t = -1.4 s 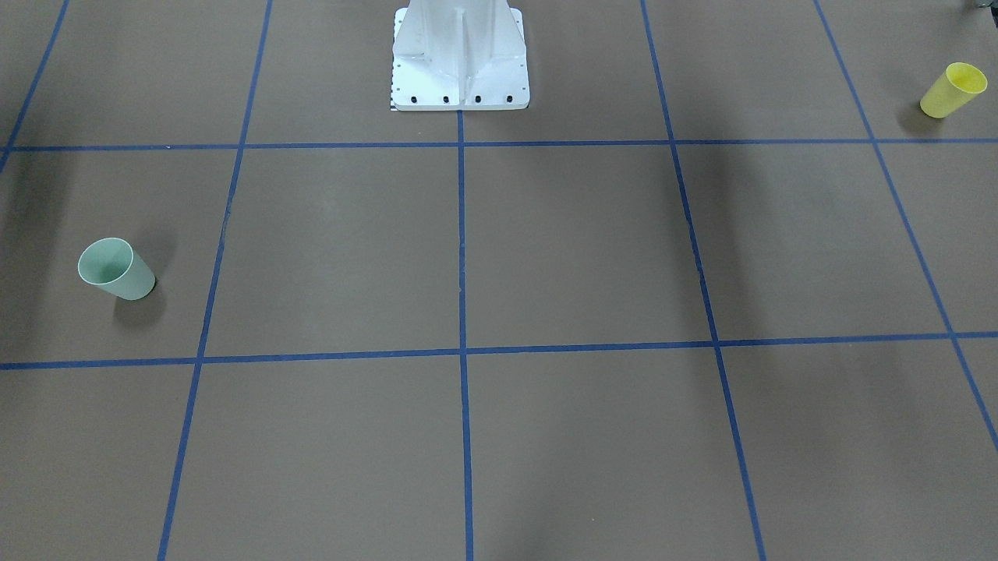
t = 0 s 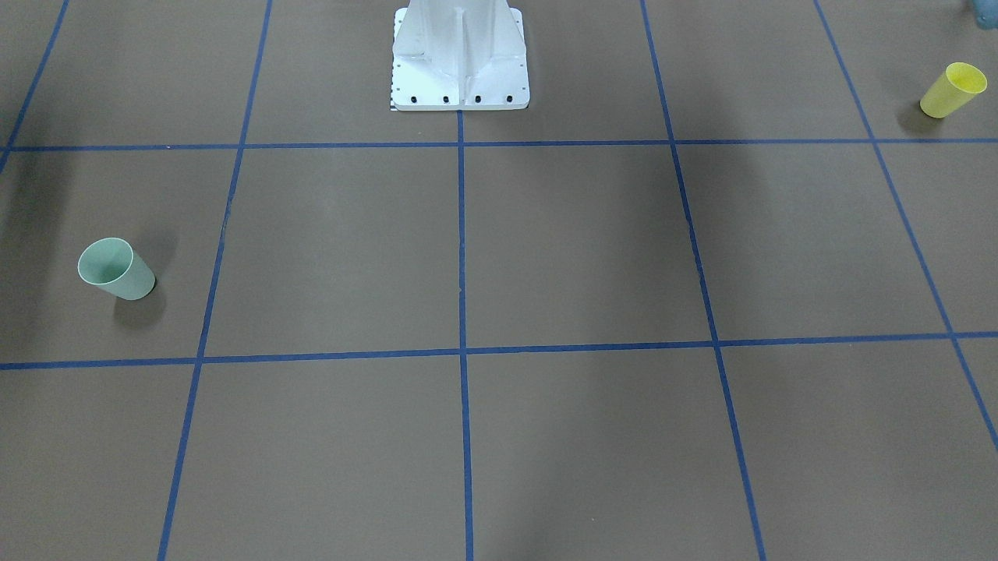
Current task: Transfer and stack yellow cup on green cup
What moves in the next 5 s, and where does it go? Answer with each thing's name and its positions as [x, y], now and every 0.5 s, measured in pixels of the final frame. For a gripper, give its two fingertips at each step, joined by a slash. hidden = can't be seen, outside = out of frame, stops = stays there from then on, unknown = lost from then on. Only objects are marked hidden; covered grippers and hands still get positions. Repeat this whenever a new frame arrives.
robot's left gripper: outside outside/[942, 156] [996, 93]/[951, 140] [961, 59]/[941, 112] [956, 58]/[955, 107] [930, 68]/[938, 113] [922, 66]/[933, 108] [930, 67]/[944, 108] [940, 72]/[955, 112] [947, 71]/[963, 110] [953, 69]/[969, 108]

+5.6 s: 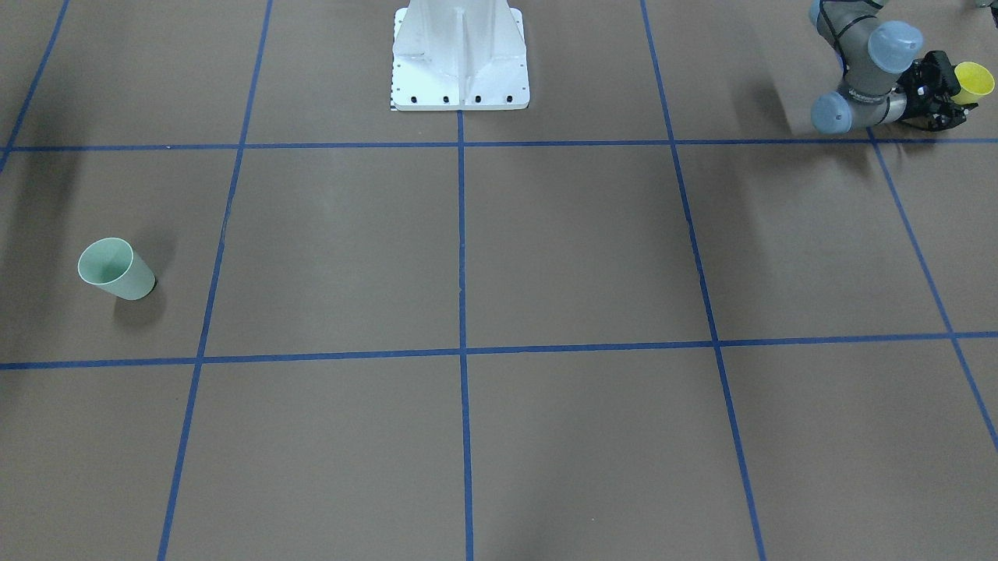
yellow cup: [962, 87] hidden hidden hidden hidden [995, 273] [951, 278] [863, 289] [776, 300] [683, 286] [604, 258]
robot's left gripper: [955, 69]/[972, 105] [968, 65]/[979, 94] outside outside outside outside [983, 288]/[943, 320] [889, 329]/[836, 341] [784, 322]/[734, 316] [695, 298]/[649, 282] [618, 269]/[579, 239]
robot's right gripper: outside outside outside outside outside outside outside outside outside [13, 301]/outside [182, 297]/[120, 304]

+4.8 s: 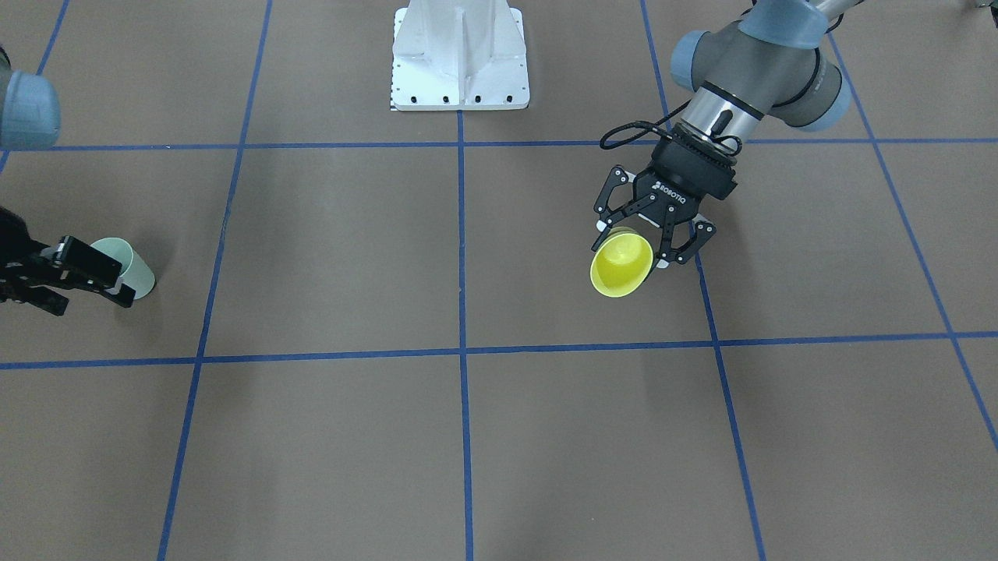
yellow cup: [622, 262] [575, 250] [529, 239] [492, 220] [455, 201] [439, 194] stops
robot's left gripper: [641, 278]/[599, 252] [581, 259]/[549, 224] [536, 260]/[513, 222] [493, 238]/[474, 198] [456, 223]/[440, 182] [443, 219]/[428, 178] [440, 219]/[425, 178] [439, 217]/[424, 175] [443, 224]/[430, 182] [441, 219]/[428, 177] [437, 217]/[425, 174]
robot's right gripper: [128, 303]/[65, 311] [256, 278]/[194, 289] [360, 232]/[303, 258] [403, 215]/[349, 243] [417, 210]/[366, 237] [425, 206]/[377, 232] [428, 206]/[385, 228] [426, 206]/[388, 226] stops

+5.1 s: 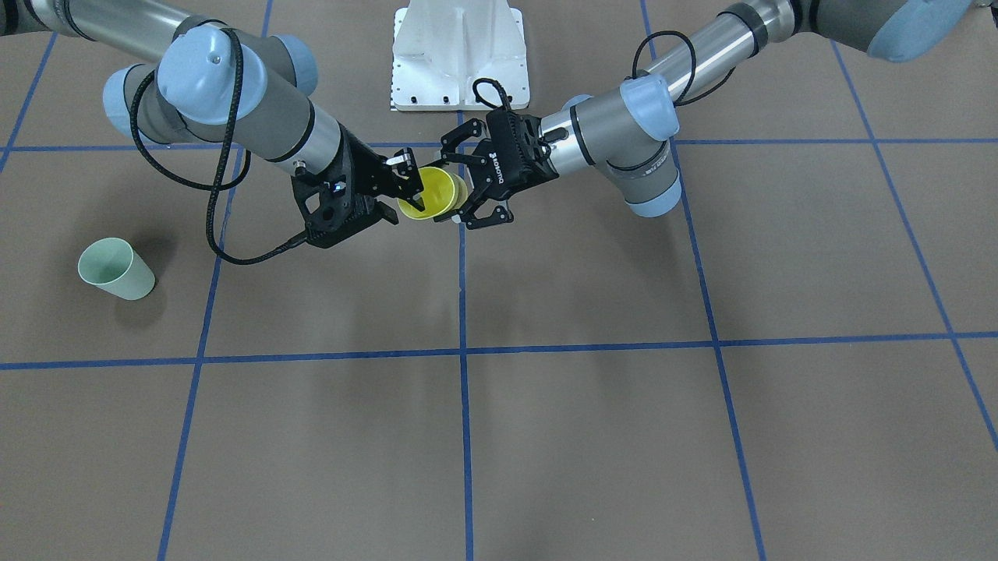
yellow cup: [434, 193] [434, 193] [434, 193] [433, 193] [431, 194] [409, 209] [374, 232] [333, 254] [252, 269] [180, 278] [143, 263]
robot's left gripper: [437, 216]/[424, 174] [434, 216]/[422, 173] [434, 216]/[422, 174] [434, 216]/[420, 171] [438, 219]/[419, 159] [439, 221]/[417, 162] [442, 225]/[419, 166] [451, 239]/[425, 181] [466, 260]/[431, 206] [491, 270]/[444, 222] [534, 262]/[476, 225]
robot's right gripper: [423, 207]/[395, 221] [415, 212]/[403, 219] [411, 214]/[404, 218] [410, 214]/[406, 216] [409, 214]/[406, 215] [401, 216]/[400, 217] [381, 224]/[379, 225] [303, 273]/[301, 274] [220, 311]/[217, 311] [143, 278]/[140, 278] [82, 245]/[79, 245]

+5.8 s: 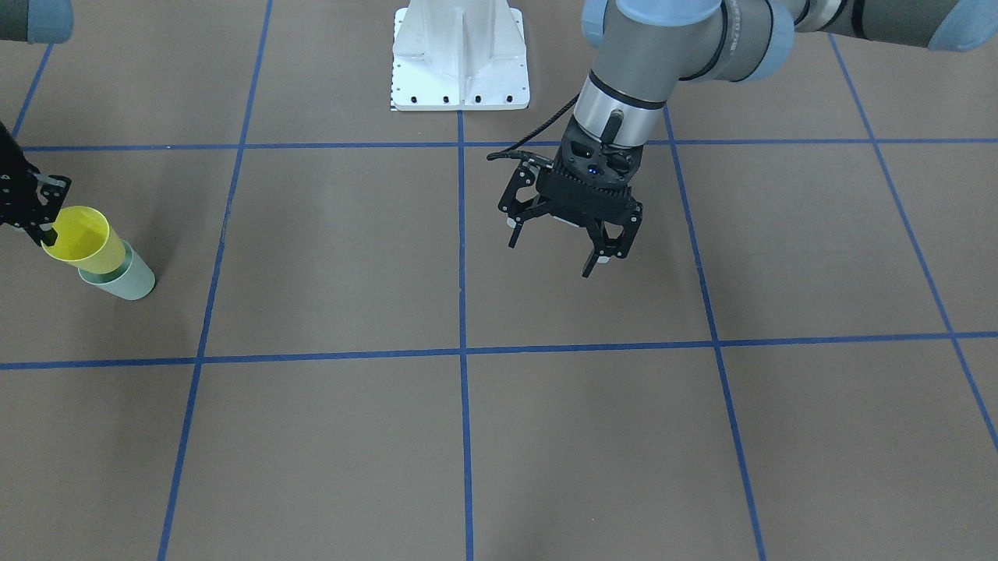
yellow cup: [87, 242] [89, 244] [97, 252] [106, 260] stops
robot's left gripper: [583, 271]/[517, 244] [584, 272]/[518, 246] [584, 273]/[519, 247] [585, 274]/[519, 248] [586, 275]/[520, 249] [653, 319]/[583, 295] [870, 361]/[780, 337] outside outside outside outside
robot's right gripper: [53, 243]/[50, 243] [56, 245]/[53, 245] [55, 248]/[52, 248] [59, 251]/[52, 252] [83, 247]/[21, 250] [39, 245]/outside outside outside outside outside outside

